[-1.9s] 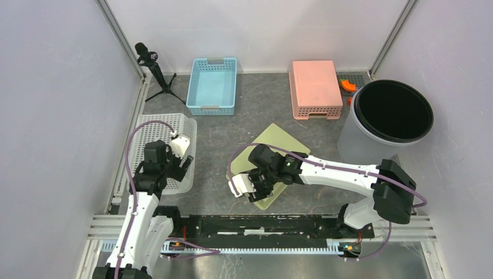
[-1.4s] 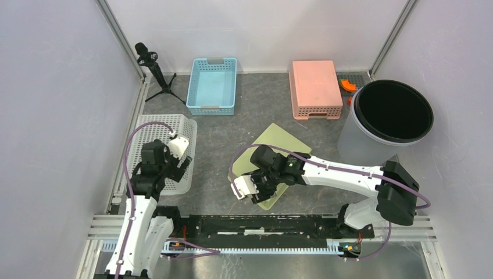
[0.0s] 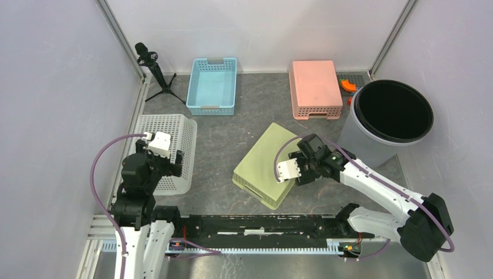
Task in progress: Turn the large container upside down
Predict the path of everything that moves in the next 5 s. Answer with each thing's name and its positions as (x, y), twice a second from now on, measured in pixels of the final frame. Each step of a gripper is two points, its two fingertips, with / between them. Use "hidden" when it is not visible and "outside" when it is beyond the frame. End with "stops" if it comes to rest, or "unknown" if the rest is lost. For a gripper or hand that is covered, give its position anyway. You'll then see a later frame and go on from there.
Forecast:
green perforated basket: (272, 165) (265, 161) (258, 156) (258, 156) (259, 155) (259, 148) (262, 136) (264, 123) (266, 112) (267, 102) (268, 97)
robot's left gripper: (156, 148)/(181, 154) (152, 147)/(178, 152) (150, 148)/(175, 151) (158, 150)/(183, 157) (166, 155)/(189, 167) stops
robot's right gripper: (309, 173)/(304, 157) (298, 158)/(296, 142) (287, 134)/(289, 118) (267, 183)/(264, 166) (265, 187)/(264, 170) (268, 179)/(268, 164) (277, 163)/(275, 148) (279, 149)/(277, 136) (283, 134)/(280, 121) (285, 123)/(282, 110) (284, 118)/(282, 105)

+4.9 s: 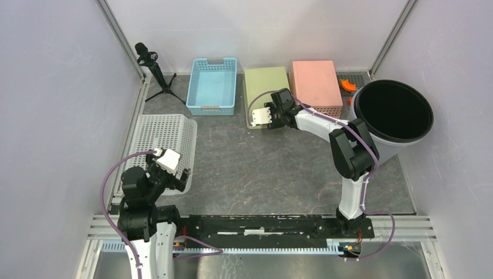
blue perforated basket: (212, 86) (212, 86) (212, 86) (212, 86) (212, 86) (212, 86) (212, 86) (212, 86) (206, 89) (206, 89) (200, 67)
robot's left gripper: (167, 156)/(189, 168) (167, 156)/(189, 168) (167, 156)/(189, 168) (167, 156)/(189, 168) (170, 130)/(188, 146) (197, 111)/(209, 130) (205, 97)/(215, 114) (209, 103)/(213, 112) (213, 108)/(215, 111) (216, 108)/(217, 111) (215, 91)/(216, 94)
robot's right gripper: (284, 118)/(282, 105) (282, 115)/(282, 102) (283, 113)/(282, 100) (276, 112)/(278, 94) (290, 151)/(292, 131) (297, 179)/(300, 158) stops

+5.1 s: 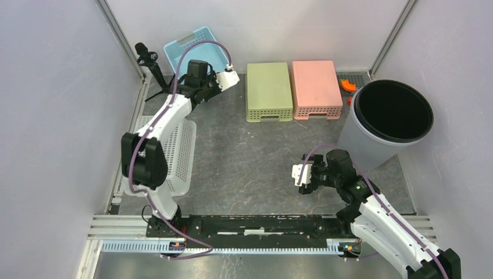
blue perforated basket: (198, 60) (215, 64) (230, 104) (236, 142) (239, 155) (239, 164) (234, 165) (233, 165) (232, 167) (232, 170) (232, 172)
robot's left gripper: (214, 87)/(215, 90) (220, 90)/(222, 94) (227, 122)/(228, 126) (230, 153)/(230, 156) (232, 166)/(230, 168) (232, 171)/(231, 173) (232, 174)/(231, 176) (232, 174)/(231, 175) (233, 168)/(232, 169) (234, 161)/(233, 163) (236, 153)/(235, 156)
robot's right gripper: (298, 180)/(301, 159) (297, 180)/(300, 159) (295, 171)/(299, 149) (299, 156)/(303, 128) (290, 155)/(292, 126) (279, 152)/(278, 129) (267, 161)/(263, 143) (265, 157)/(261, 145) (263, 151)/(262, 148) (266, 157)/(266, 157) (264, 163)/(264, 163)

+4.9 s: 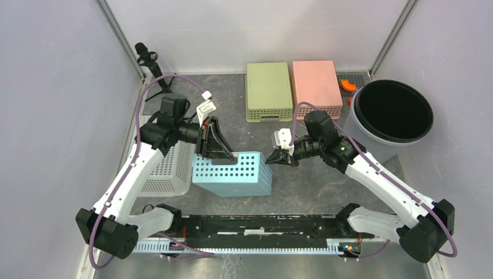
blue perforated basket: (232, 173) (233, 170) (233, 167) (232, 166) (231, 162) (229, 158) (227, 152) (226, 149) stops
robot's left gripper: (235, 155)/(234, 158) (237, 144)/(237, 149) (237, 135)/(239, 143) (231, 116)/(238, 130) (211, 101)/(225, 112) (204, 109)/(219, 119) (190, 106)/(209, 113) (185, 113)/(205, 122) (180, 124)/(201, 135) (177, 128)/(198, 139) (177, 131)/(199, 142)
robot's right gripper: (265, 162)/(265, 162) (264, 158)/(264, 158) (266, 155)/(266, 155) (265, 154)/(265, 154) (264, 153)/(264, 153) (260, 146)/(260, 146) (257, 143)/(257, 143) (255, 138)/(255, 138) (253, 137)/(253, 137) stops

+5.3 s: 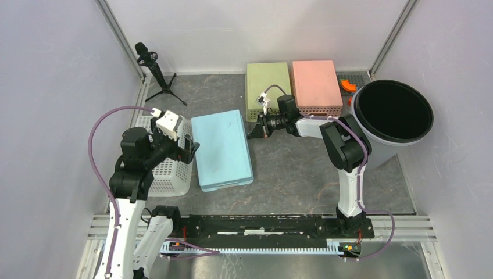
robot's left gripper: (178, 132)/(199, 143) (178, 133)/(199, 146) (182, 143)/(200, 155) (180, 141)/(200, 150) (189, 143)/(207, 150) (198, 141)/(214, 149) (192, 137)/(210, 144) (194, 142)/(212, 147) (200, 142)/(216, 148) (208, 139)/(219, 157) (213, 162)/(218, 184)
robot's right gripper: (249, 137)/(249, 137) (252, 139)/(252, 138) (261, 146)/(262, 132) (262, 183)/(256, 161) (263, 186)/(257, 164) (264, 187)/(257, 165) (264, 188)/(256, 166) (265, 189)/(257, 167) (265, 190)/(256, 168) (266, 190)/(258, 167) (273, 171)/(271, 147)

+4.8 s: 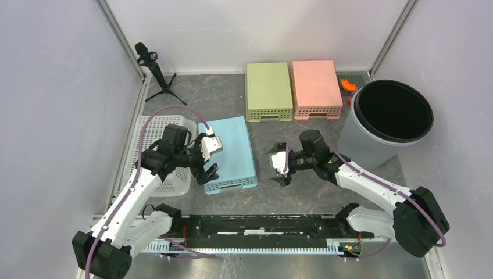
blue perforated basket: (227, 155) (227, 155) (227, 152) (226, 147) (224, 140) (223, 132) (223, 130) (223, 130) (223, 129) (223, 126) (223, 120)
robot's left gripper: (211, 156)/(219, 176) (211, 166)/(215, 188) (208, 161)/(214, 183) (201, 152)/(210, 172) (199, 144)/(209, 164) (195, 135)/(207, 154) (195, 127)/(207, 145) (202, 126)/(214, 146) (199, 131)/(210, 150) (200, 128)/(211, 147) (202, 121)/(213, 140)
robot's right gripper: (270, 178)/(266, 154) (274, 169)/(273, 145) (275, 168)/(274, 145) stops

